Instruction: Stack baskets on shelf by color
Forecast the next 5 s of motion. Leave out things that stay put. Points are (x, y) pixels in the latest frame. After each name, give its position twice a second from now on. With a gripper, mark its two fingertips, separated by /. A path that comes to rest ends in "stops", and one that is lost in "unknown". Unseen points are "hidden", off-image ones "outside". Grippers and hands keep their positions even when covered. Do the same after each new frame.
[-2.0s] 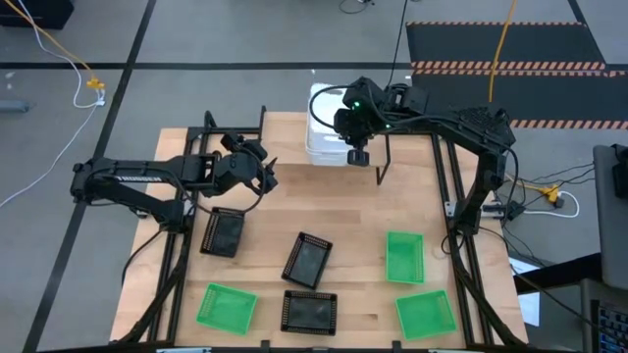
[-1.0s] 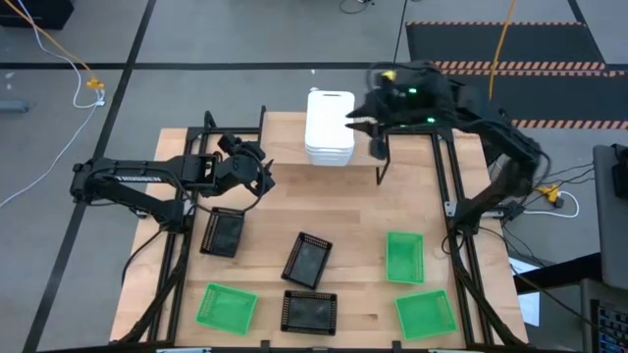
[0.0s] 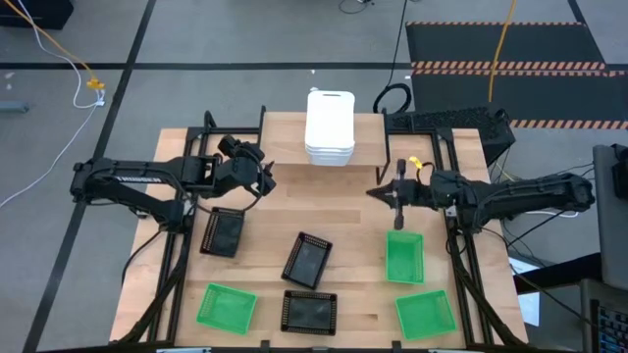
green plastic basket: (404, 257) (404, 257) (404, 257) (404, 256) (402, 254) (400, 252) (392, 184) (385, 117) (369, 121) (362, 132) (364, 134)
robot's left gripper: (258, 144)/(273, 160) (263, 135)/(278, 151) (296, 138)/(307, 158) (301, 127)/(312, 145) (298, 125)/(310, 143) (276, 118)/(291, 134) (255, 115)/(273, 129) stops
robot's right gripper: (366, 193)/(366, 192) (379, 207)/(379, 207) (404, 238)/(405, 237) (397, 279)/(398, 266) (396, 286)/(397, 276) (394, 276)/(394, 275) (374, 219)/(374, 219) (380, 140)/(380, 140) (360, 144)/(360, 143) (358, 148)/(358, 148) (357, 156)/(358, 153)

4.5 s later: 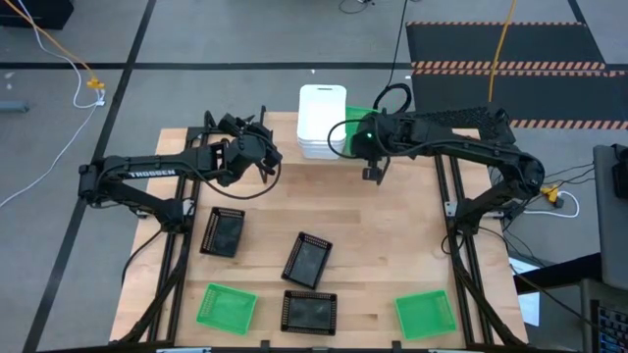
green plastic basket: (425, 315) (425, 315) (425, 315) (425, 315) (425, 315) (425, 315) (403, 285) (374, 243) stops
robot's left gripper: (253, 116)/(270, 130) (251, 115)/(268, 128) (251, 115)/(268, 129) (252, 117)/(268, 131) (269, 112)/(285, 128) (270, 110)/(286, 126) (269, 106)/(286, 123) (269, 109)/(284, 126) (268, 112)/(283, 129) (264, 118)/(279, 134) (261, 122)/(276, 138)
robot's right gripper: (358, 148)/(358, 148) (357, 156)/(358, 153) (371, 158)/(373, 152) (380, 253)/(380, 248) (399, 298)/(399, 292) (410, 304)/(410, 292) (390, 272)/(390, 271) (382, 225)/(383, 223) (368, 215)/(369, 213) (386, 253)/(385, 250) (394, 252)/(391, 246)

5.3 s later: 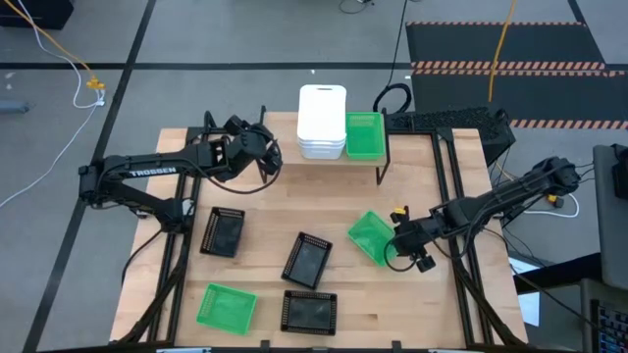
green plastic basket: (374, 238) (372, 237) (371, 236) (371, 236) (373, 236) (369, 210) (378, 112) (373, 119) (370, 124) (365, 133) (365, 133)
robot's left gripper: (260, 124)/(275, 140) (258, 126)/(273, 141) (253, 130)/(268, 145) (249, 134)/(264, 147) (248, 135)/(263, 149) (247, 132)/(263, 145) stops
robot's right gripper: (396, 255)/(391, 244) (386, 256)/(386, 255) (373, 246)/(373, 245) (388, 253)/(383, 242) (393, 252)/(390, 246) (371, 254)/(370, 254) (367, 132)/(367, 132) (365, 139)/(365, 138) (368, 145)/(368, 144) (368, 149)/(369, 143) (360, 164)/(360, 157)

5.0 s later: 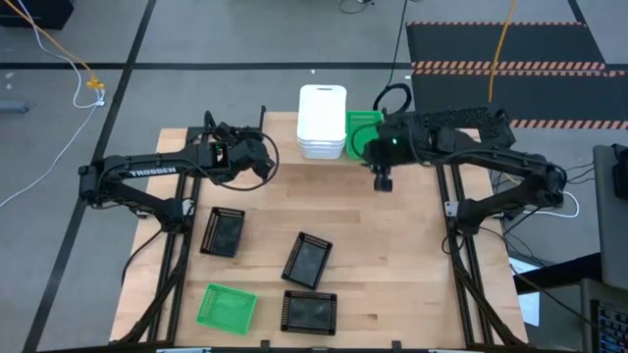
green plastic basket: (227, 308) (227, 308) (227, 308) (227, 308) (227, 308) (227, 308) (230, 313) (238, 300) (256, 261) (281, 212) (288, 203)
robot's left gripper: (246, 130)/(262, 144) (245, 131)/(262, 144) (235, 144)/(252, 156) (234, 229)/(247, 243) (204, 282)/(224, 288) (200, 285)/(219, 295) (208, 296)/(213, 299) (228, 290)/(228, 290) (238, 246)/(238, 246) (265, 195)/(265, 195) (271, 184)/(271, 184)
robot's right gripper: (360, 164)/(360, 157) (339, 211)/(337, 204) (334, 220)/(332, 213) (330, 218)/(328, 212) (328, 194)/(329, 187) (328, 192)/(329, 185) (328, 192)/(329, 185) (329, 208)/(327, 201) (329, 219)/(327, 211) (328, 229)/(326, 221) (319, 221)/(317, 214)

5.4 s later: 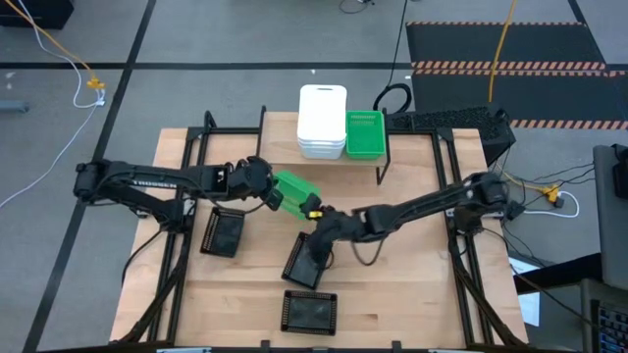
green plastic basket: (294, 195) (293, 197) (295, 199) (299, 204) (294, 189) (285, 159) (275, 129) (287, 119) (304, 114) (346, 108) (373, 117)
robot's left gripper: (277, 181)/(277, 181) (275, 181)/(275, 181) (279, 181)/(279, 181) (287, 192)/(287, 193) (290, 187)/(292, 192) (246, 154)/(252, 166) (214, 145)/(225, 152) (215, 145)/(226, 152) (216, 148)/(227, 155) (218, 150)/(228, 157) (229, 144)/(239, 152)
robot's right gripper: (306, 211)/(300, 205) (313, 215)/(303, 210) (314, 211)/(306, 205) (319, 213)/(318, 212) (316, 226)/(316, 226) (286, 203)/(286, 203) (271, 151)/(271, 151) (273, 161)/(273, 161) (278, 166)/(278, 166) (349, 139)/(349, 139) (368, 143)/(368, 143)

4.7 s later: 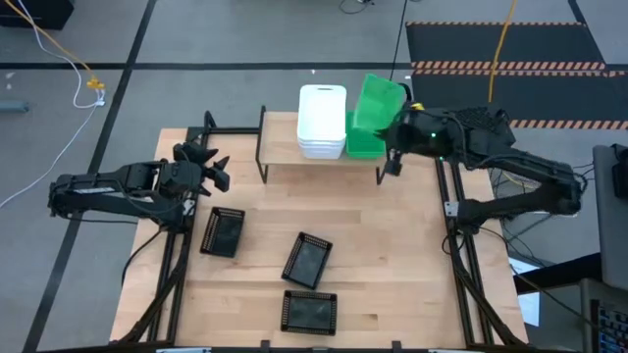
green plastic basket: (379, 105) (370, 125) (368, 129) stops
black plastic basket: (307, 261) (307, 261) (307, 261) (307, 261) (307, 261) (307, 261) (307, 261) (307, 262) (306, 264) (300, 258) (291, 242)
robot's left gripper: (219, 150)/(230, 157) (236, 145)/(246, 154) (243, 147)/(253, 156) (245, 150)/(254, 160) (246, 152)/(255, 161) (246, 146)/(256, 155) (245, 148)/(254, 158) (242, 150)/(252, 160) stops
robot's right gripper: (370, 134)/(370, 134) (366, 145)/(366, 145) (368, 146)/(368, 143) (368, 145)/(370, 136) (344, 217)/(341, 208) (330, 240)/(325, 235) (325, 227)/(319, 229) (312, 231)/(307, 234) (316, 246)/(312, 250) (318, 245)/(317, 246) (312, 237)/(312, 236)

